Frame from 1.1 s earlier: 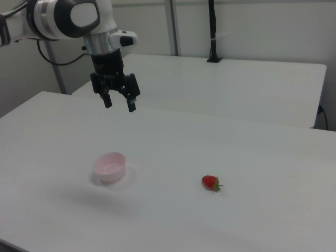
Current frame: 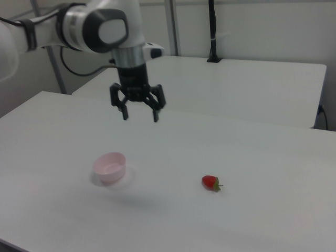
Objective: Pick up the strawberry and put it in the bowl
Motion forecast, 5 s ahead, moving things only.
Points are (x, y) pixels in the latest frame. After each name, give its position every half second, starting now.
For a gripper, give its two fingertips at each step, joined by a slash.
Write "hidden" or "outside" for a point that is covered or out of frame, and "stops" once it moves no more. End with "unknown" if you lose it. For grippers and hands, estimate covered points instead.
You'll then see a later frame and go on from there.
red strawberry: (211, 183) (211, 183) (211, 183) (211, 183) (211, 183) (211, 183) (210, 182) (200, 176) (190, 171) (169, 168) (135, 168)
gripper: (155, 120)/(128, 119) (186, 139)/(157, 142) (213, 162)/(188, 171) (222, 173)/(202, 183) (223, 185)/(209, 192) (223, 182)/(205, 191) (221, 178)/(201, 185) (217, 180)/(205, 184) (211, 178)/(200, 181) (161, 155)/(151, 157) (114, 149)/(102, 152)

